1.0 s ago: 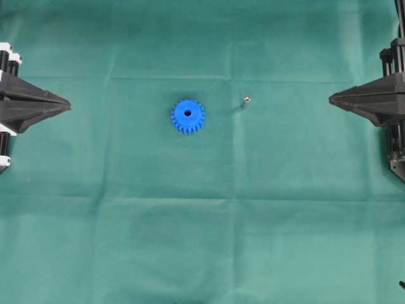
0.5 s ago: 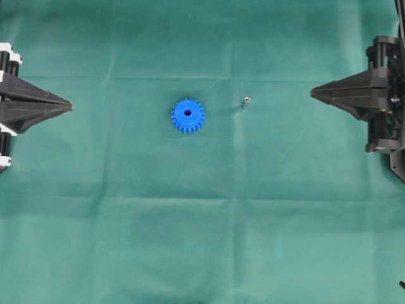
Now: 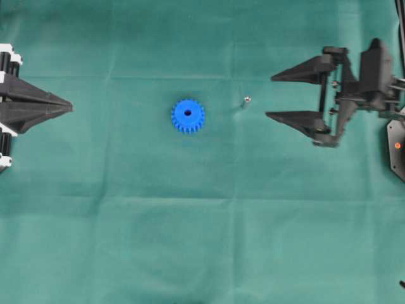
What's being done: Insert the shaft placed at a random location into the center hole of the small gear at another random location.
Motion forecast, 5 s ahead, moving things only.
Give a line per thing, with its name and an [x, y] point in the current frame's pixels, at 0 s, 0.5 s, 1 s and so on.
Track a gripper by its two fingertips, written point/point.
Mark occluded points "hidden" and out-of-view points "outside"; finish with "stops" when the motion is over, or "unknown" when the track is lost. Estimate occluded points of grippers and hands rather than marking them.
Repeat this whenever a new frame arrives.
small metal shaft: [246, 103] [246, 103] [246, 103] [246, 103] [247, 97] [243, 94] [213, 102] [187, 106] stops
robot's left gripper: [53, 94]/[52, 98] [56, 96]/[55, 100] [58, 97]/[57, 101] [57, 97]/[56, 101] [58, 98]/[58, 102] stops
robot's right gripper: [264, 115]/[269, 75] [240, 116]/[247, 82] [239, 110]/[245, 86] [242, 102]/[243, 97] [242, 92]/[243, 87] [243, 92]/[244, 87] [205, 102]/[206, 97] [181, 106]/[181, 100] [181, 108]/[181, 103] [179, 106]/[180, 101] [177, 104]/[178, 98]

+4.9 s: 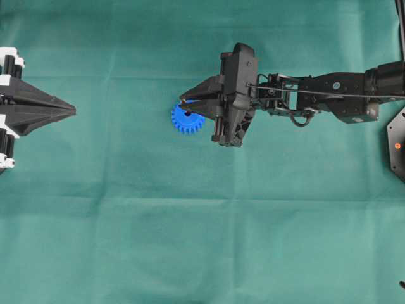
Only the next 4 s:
small metal shaft: [184, 105] [187, 110] [187, 111] [188, 112] stops
robot's right gripper: [177, 104]/[178, 99] [179, 109]/[180, 104] [181, 113]/[181, 107] [181, 113]/[182, 108] [180, 118]/[182, 102] [179, 126]/[183, 94] [176, 122]/[180, 89] [188, 122]/[191, 89] [217, 122]/[221, 88]

